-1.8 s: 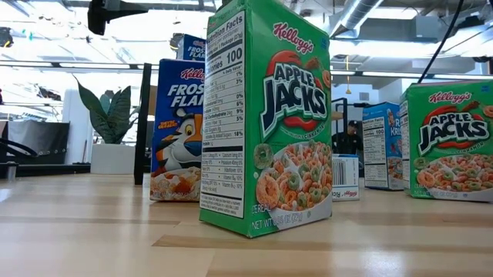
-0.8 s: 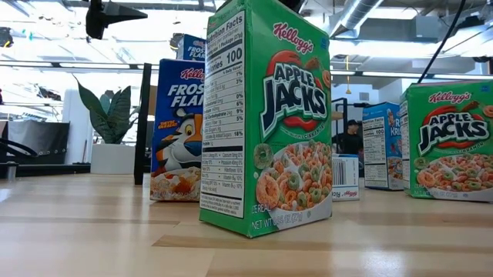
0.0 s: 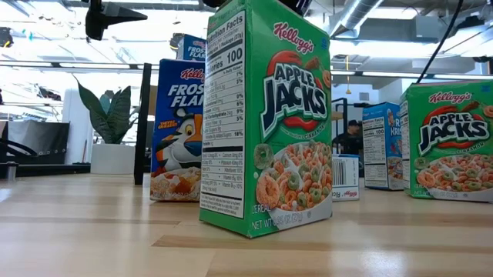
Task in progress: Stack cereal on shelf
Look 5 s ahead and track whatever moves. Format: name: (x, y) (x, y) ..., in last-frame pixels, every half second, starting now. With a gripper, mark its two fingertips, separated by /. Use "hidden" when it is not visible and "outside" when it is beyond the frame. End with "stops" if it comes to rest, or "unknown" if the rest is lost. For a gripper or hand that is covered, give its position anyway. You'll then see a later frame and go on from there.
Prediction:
blue Frosted Flakes box: (197, 131) (197, 131) (197, 131) (198, 130) (201, 107) (207, 51) (211, 22) (212, 35) (212, 47) (212, 56) (210, 58)
robot's right gripper: (228, 91)/(227, 112) (232, 81)/(230, 102) (228, 82)/(228, 101) (228, 84)/(228, 99) (229, 84)/(228, 93) (210, 2)/(210, 13) (228, 21)/(227, 25) (229, 27)/(227, 30) (224, 40)/(222, 42) (225, 44)/(223, 46) (227, 44)/(223, 47)

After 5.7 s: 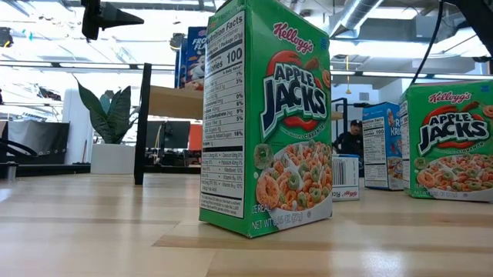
robot's left gripper: (145, 22)/outside (144, 23)/outside (143, 24)/(152, 0) (139, 27)/(150, 5) (136, 29)/(147, 8) stops
robot's right gripper: (231, 45)/(226, 49) (250, 43)/(245, 48) (257, 30)/(257, 31) (247, 37)/(247, 37) (234, 59)/(234, 59) (234, 64)/(234, 65) (230, 64)/(230, 64) (234, 59)/(234, 59) (232, 50)/(232, 51) stops

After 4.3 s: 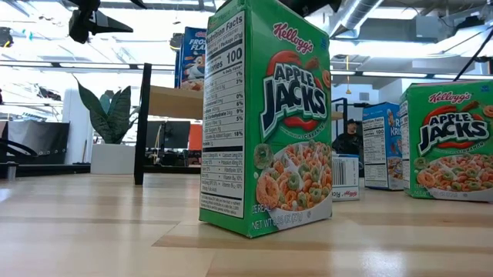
robot's right gripper: (230, 48)/(230, 48) (232, 51)/(232, 51) (230, 47)/(230, 47) (294, 42)/(290, 49) (285, 88)/(272, 98) (275, 106)/(261, 115) (272, 123)/(259, 129) (271, 122)/(261, 128) (277, 114)/(269, 119) (290, 43)/(284, 50) (272, 53)/(269, 55)

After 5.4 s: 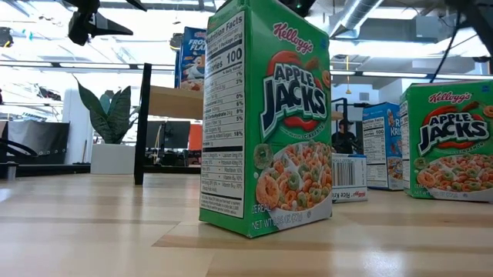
robot's right gripper: (257, 65)/(253, 67) (252, 72)/(248, 73) (253, 73)/(249, 74) (252, 71)/(246, 73) (264, 53)/(260, 52) (283, 68)/(283, 68) (266, 92)/(266, 92) (249, 87)/(249, 87) (289, 74)/(289, 74) (377, 36)/(371, 51) (462, 42)/(446, 69)

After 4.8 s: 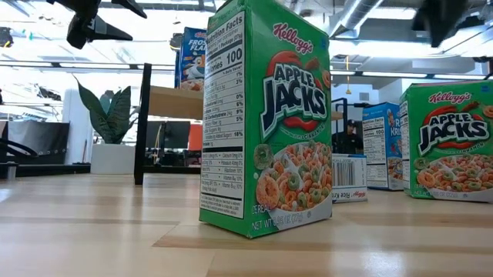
green Apple Jacks box: (451, 141) (451, 141) (451, 141) (451, 140) (450, 140) (419, 105) (310, 36) (272, 40) hidden hidden hidden
robot's right gripper: (437, 33)/(425, 58) (485, 70)/(463, 93) (480, 90)/(450, 114) (477, 104)/(448, 125) (471, 109)/(449, 122) (439, 83)/(426, 92) (338, 33)/(333, 38) (288, 35)/(285, 37) (277, 48)/(272, 50) (271, 65)/(265, 66) (266, 69)/(260, 70)

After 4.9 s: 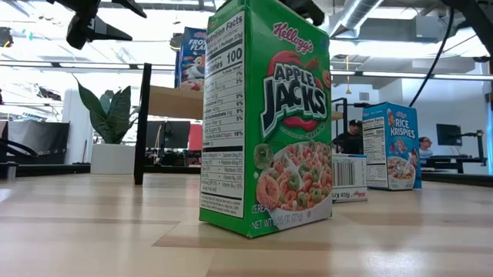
robot's right gripper: (268, 68)/(262, 69) (265, 69)/(259, 70) (265, 70)/(256, 71) (264, 71)/(256, 71) (261, 57)/(255, 56) (277, 59)/(274, 61) (272, 81)/(270, 83) (263, 75)/(261, 77) (257, 72)/(255, 74) (299, 45)/(295, 51) outside/(353, 9)

